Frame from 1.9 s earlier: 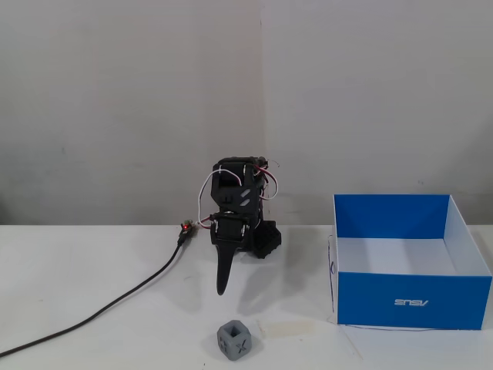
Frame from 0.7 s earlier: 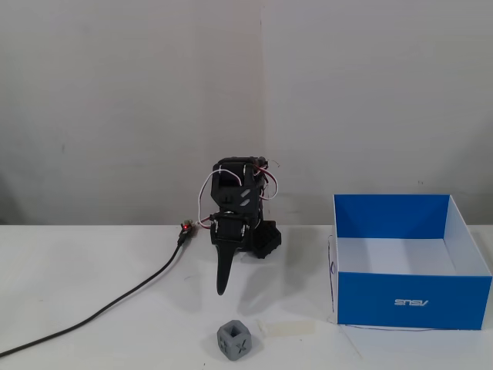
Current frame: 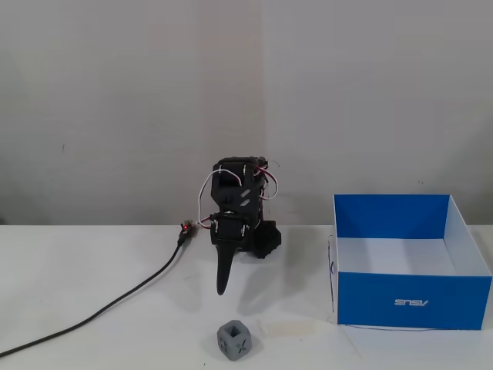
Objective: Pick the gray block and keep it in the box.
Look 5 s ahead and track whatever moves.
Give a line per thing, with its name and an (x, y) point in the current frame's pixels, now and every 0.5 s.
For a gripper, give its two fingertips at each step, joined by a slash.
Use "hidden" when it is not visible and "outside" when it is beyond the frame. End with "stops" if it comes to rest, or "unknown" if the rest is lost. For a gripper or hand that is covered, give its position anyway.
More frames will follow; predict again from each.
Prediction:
gray block: (234, 340) (234, 340) (234, 340) (234, 340) (234, 340) (234, 340) (234, 340) (234, 340) (234, 340) (231, 338) (243, 324)
gripper: (224, 295)/(224, 295) (224, 295)/(224, 295) (227, 295)/(227, 295) (224, 290)/(224, 290) (233, 289)/(233, 289) (231, 301)/(237, 306) (232, 311)/(244, 325) (232, 324)/(246, 342) (234, 333)/(247, 351) (236, 338)/(243, 348) (246, 325)/(256, 334)

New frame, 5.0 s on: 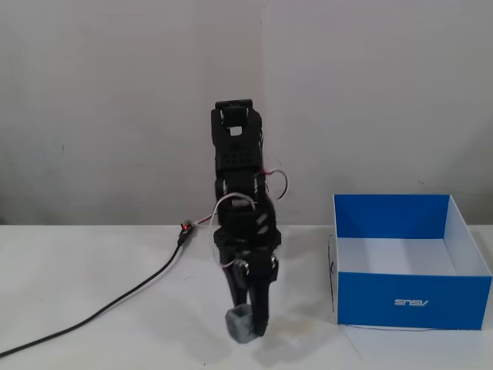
gray block: (243, 324) (311, 267) (368, 222) (397, 257) hidden hidden hidden hidden hidden hidden hidden
gripper: (246, 325)/(256, 334) (308, 275)/(322, 279) (373, 225)/(389, 225) (389, 217)/(413, 216) (390, 221)/(402, 221) (350, 239)/(350, 239) (267, 274)/(267, 274) (234, 295)/(234, 295) (232, 303)/(232, 303) (234, 301)/(234, 301) (228, 295)/(228, 295)

